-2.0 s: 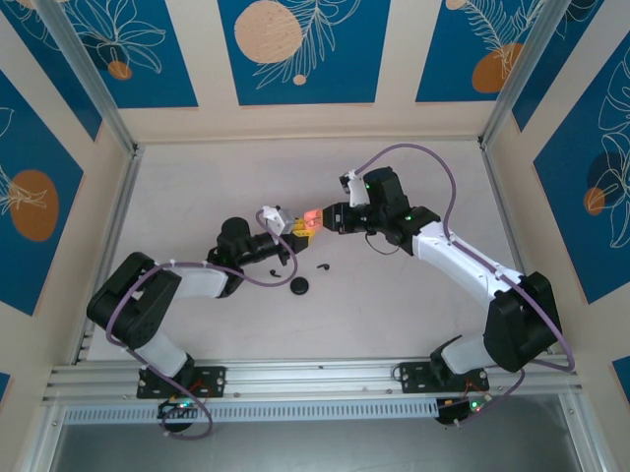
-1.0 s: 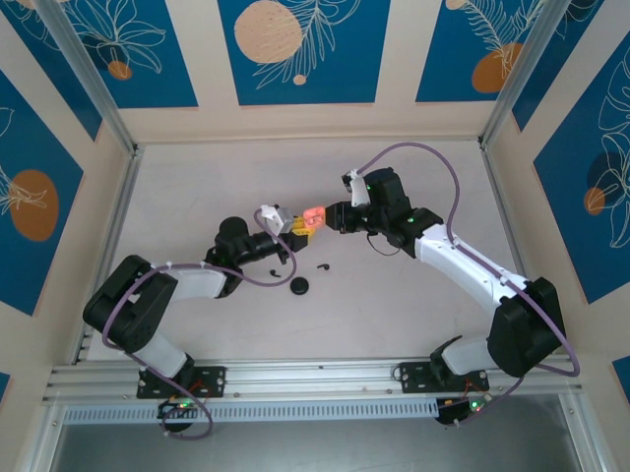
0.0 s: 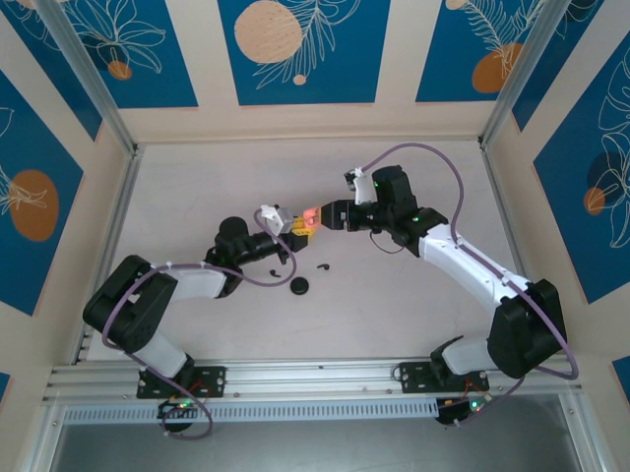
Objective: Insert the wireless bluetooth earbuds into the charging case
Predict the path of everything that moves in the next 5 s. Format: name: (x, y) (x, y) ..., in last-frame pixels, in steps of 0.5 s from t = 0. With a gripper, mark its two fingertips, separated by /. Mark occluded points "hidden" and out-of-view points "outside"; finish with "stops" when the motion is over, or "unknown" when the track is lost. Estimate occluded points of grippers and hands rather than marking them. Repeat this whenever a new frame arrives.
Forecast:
pink earbud: (319, 219) (327, 216) (328, 217) (330, 218) (332, 218) (329, 219) (326, 218) (325, 217) (325, 216) stops
robot's right gripper: (320, 214)/(333, 213) (335, 209)/(350, 203) (351, 224)/(354, 209) (341, 225)/(342, 212) (335, 224)/(335, 214) (334, 223)/(334, 218) (330, 222)/(330, 218) (329, 218)/(330, 215) (330, 219)/(331, 217) (328, 220)/(329, 218) (326, 216)/(327, 214)

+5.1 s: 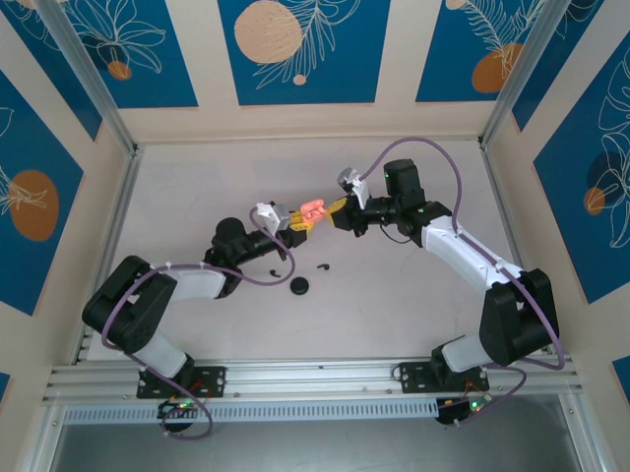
robot's right gripper: (326, 215)/(327, 213) (326, 214)/(327, 213) (327, 211)/(328, 209) (326, 210)/(327, 208) (335, 215)/(339, 210) (352, 220)/(355, 205) (343, 220)/(342, 205) (337, 223)/(336, 211) (334, 220)/(334, 215) (328, 219)/(328, 215) (322, 216)/(324, 213)

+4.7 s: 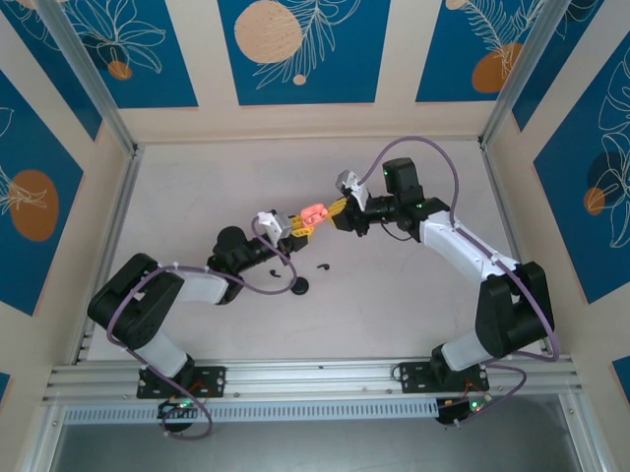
pink earbud: (325, 214) (323, 214) (320, 214) (320, 214) (321, 213) (321, 213) (322, 214) (323, 214) (335, 241) (368, 314) (385, 351)
robot's right gripper: (325, 218)/(326, 215) (315, 224)/(317, 221) (314, 225)/(317, 223) (319, 225)/(321, 221) (322, 221)/(325, 217) (322, 221)/(325, 216) (324, 218)/(328, 212) (323, 217)/(328, 210) (327, 217)/(331, 207) (344, 210)/(347, 198) (356, 228)/(365, 227)

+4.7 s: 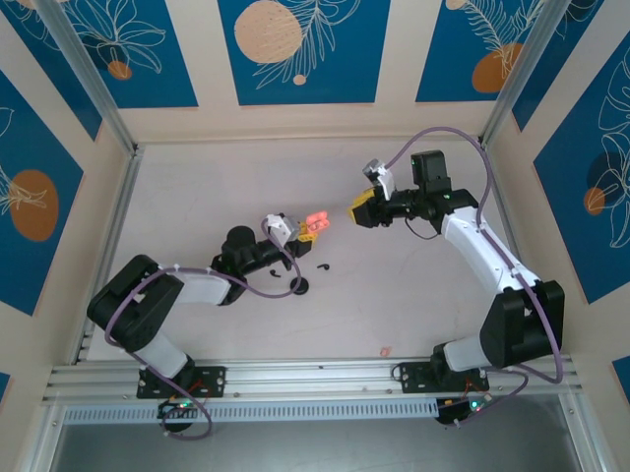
pink charging case: (317, 221) (315, 222) (313, 223) (311, 224) (311, 225) (310, 225) (309, 223) (307, 224) (302, 225) stops
pink earbud: (385, 351) (385, 351) (385, 352) (385, 352) (382, 350) (379, 348) (368, 314) (362, 308) stops
robot's left gripper: (314, 230)/(317, 234) (311, 229)/(313, 233) (308, 232)/(311, 236) (308, 232)/(311, 236) (307, 234)/(310, 238) (307, 233)/(310, 237) (305, 232)/(308, 236) (304, 232)/(307, 236) (299, 234)/(303, 238) stops
robot's right gripper: (347, 212)/(353, 204) (365, 262)/(376, 265) (377, 335)/(392, 343) (380, 343)/(394, 350) (378, 350)/(390, 355) (376, 346)/(383, 349) (365, 312)/(371, 315) (354, 288)/(367, 293) (358, 265)/(365, 255) (371, 308)/(366, 294) (364, 312)/(356, 298)

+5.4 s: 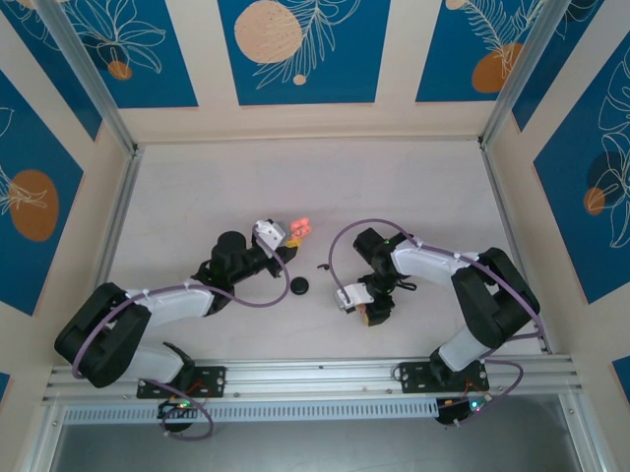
pink charging case: (300, 228) (300, 227) (300, 227) (300, 228) (302, 230) (308, 234) (313, 233) (312, 231) (312, 230) stops
pink earbud: (364, 316) (368, 315) (369, 314) (368, 313) (367, 313) hidden (332, 232) (322, 230) (319, 229) stops
robot's left gripper: (295, 235)/(298, 239) (294, 235)/(298, 238) (295, 235)/(298, 239) (295, 235)/(298, 239) (295, 236)/(298, 240) (303, 241)/(306, 245) (309, 240)/(311, 244) (309, 237)/(311, 242) stops
robot's right gripper: (368, 321)/(360, 307) (377, 322)/(372, 310) (375, 321)/(370, 308) (373, 319)/(369, 309) (370, 312)/(369, 308) (352, 269)/(353, 266) (335, 233)/(336, 230) (325, 227)/(326, 225) stops

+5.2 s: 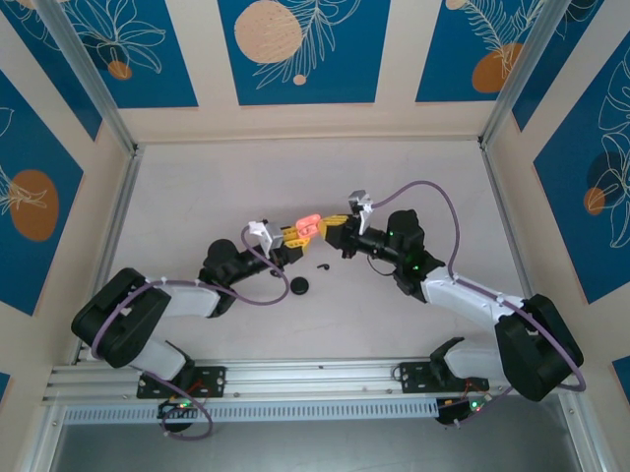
pink charging case: (308, 226) (304, 221) (298, 216) (293, 211) (290, 209) (286, 209) (271, 213) (263, 216) stops
pink earbud: (318, 225) (313, 219) (306, 209) (301, 217) (303, 242) (305, 242) (305, 241) (305, 241) (306, 241) (306, 246) (306, 247)
robot's left gripper: (306, 232)/(308, 237) (301, 227)/(304, 232) (297, 222)/(301, 226) (290, 218)/(294, 222) (289, 217)/(293, 220) (287, 217)/(292, 220) (268, 223)/(273, 225) (261, 225)/(265, 227) stops
robot's right gripper: (320, 225)/(322, 223) (315, 219)/(317, 218) (308, 213)/(311, 213) (297, 215)/(305, 215) (295, 213)/(306, 213) (299, 214)/(310, 212) (319, 209)/(328, 211) (302, 229)/(313, 232) (299, 239)/(310, 241) (303, 243)/(310, 244) (299, 244)/(309, 246)

